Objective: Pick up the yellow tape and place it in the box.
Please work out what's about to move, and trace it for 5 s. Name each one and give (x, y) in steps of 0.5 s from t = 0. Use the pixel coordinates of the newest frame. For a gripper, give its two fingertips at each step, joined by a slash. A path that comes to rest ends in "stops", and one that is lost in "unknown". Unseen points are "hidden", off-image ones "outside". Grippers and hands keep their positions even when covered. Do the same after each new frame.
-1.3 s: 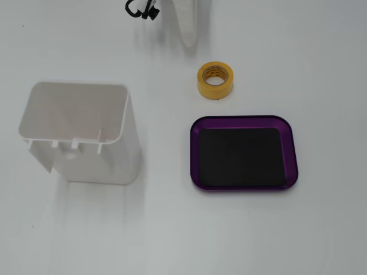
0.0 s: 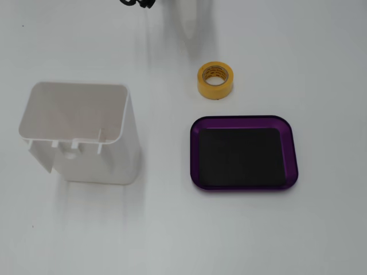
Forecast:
yellow tape roll: (216, 80) (216, 80) (216, 81) (211, 77) (215, 87) (225, 107) (235, 127) (239, 143) (240, 155) stops
white robot gripper: (190, 38)/(189, 34) (213, 64)/(206, 50) (218, 79)/(209, 61) (210, 78)/(205, 66) (212, 87)/(210, 78) (222, 107)/(220, 97) (231, 127)/(230, 116) (238, 107)/(234, 95) (243, 60)/(235, 48) outside (194, 52)/(193, 46)

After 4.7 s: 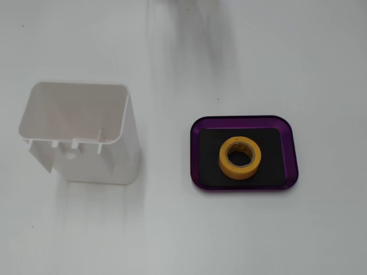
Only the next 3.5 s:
white robot gripper: outside (194, 52)/(193, 46) (191, 49)/(190, 45) (191, 47)/(191, 43) stops

